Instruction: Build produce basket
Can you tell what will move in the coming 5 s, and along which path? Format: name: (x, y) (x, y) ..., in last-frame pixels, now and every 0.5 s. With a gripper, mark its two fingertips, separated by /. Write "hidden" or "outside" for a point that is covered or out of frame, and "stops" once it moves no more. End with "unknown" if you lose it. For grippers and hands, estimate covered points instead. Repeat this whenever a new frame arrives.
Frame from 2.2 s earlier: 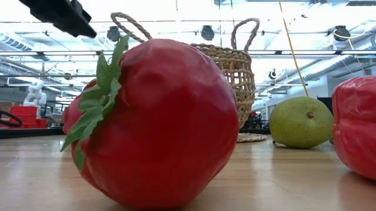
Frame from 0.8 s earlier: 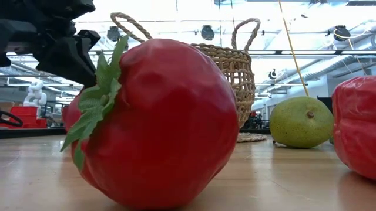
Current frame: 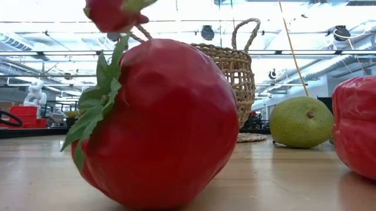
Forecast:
pink dragon fruit: (116, 7) (121, 0) (122, 0) (122, 0) (123, 0) (120, 0) hidden hidden hidden hidden hidden

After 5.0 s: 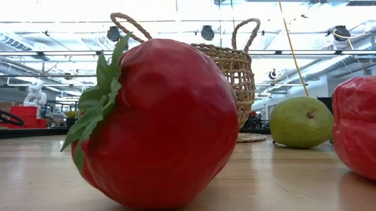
pink dragon fruit: hidden hidden hidden hidden hidden hidden hidden (173, 0) (179, 8) (180, 38) (188, 47)
robot's right gripper: outside outside outside outside outside outside outside outside outside (204, 20)/(204, 20) (208, 27)/(208, 25)

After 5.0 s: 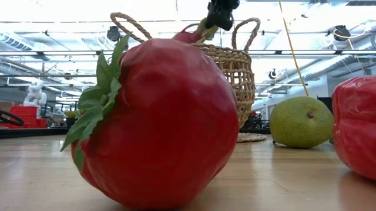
pink dragon fruit: (188, 47) (194, 61) (199, 76) (205, 92) (210, 108) stops
robot's left gripper: outside outside outside outside outside outside outside outside outside outside (159, 26)/outside
robot's right gripper: (208, 27)/(208, 25) (209, 39)/(209, 38) (208, 41)/(209, 36) (202, 5)/(206, 1) outside outside outside outside outside stops

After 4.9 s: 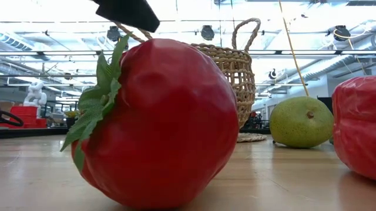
red tomato with green leaves: (154, 124) (154, 124) (154, 124) (154, 124) (154, 124) (154, 124) (154, 124) (156, 122) (160, 118) hidden hidden
robot's left gripper: (153, 25)/outside (155, 11)/outside (143, 3)/outside (134, 35)/(24, 22) (197, 26)/outside (192, 67)/(54, 52) (192, 102)/(54, 106) (198, 102)/(95, 109) (197, 75)/(112, 68) outside outside

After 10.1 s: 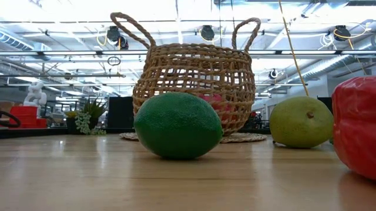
red tomato with green leaves: hidden (189, 17) (187, 64) hidden hidden hidden hidden hidden hidden hidden hidden
red bell pepper: (369, 127) (369, 127) (369, 127) (369, 127) (369, 127) (369, 127) (369, 127) (369, 127) (367, 127) (358, 127) (345, 102)
robot's left gripper: outside (183, 17)/(191, 9) (184, 62)/(192, 60) (185, 57)/(196, 54) outside outside outside outside stops
robot's right gripper: outside outside outside outside outside outside outside/(290, 7) outside/(304, 53) outside/(311, 93) outside/(307, 101) outside/(297, 88)

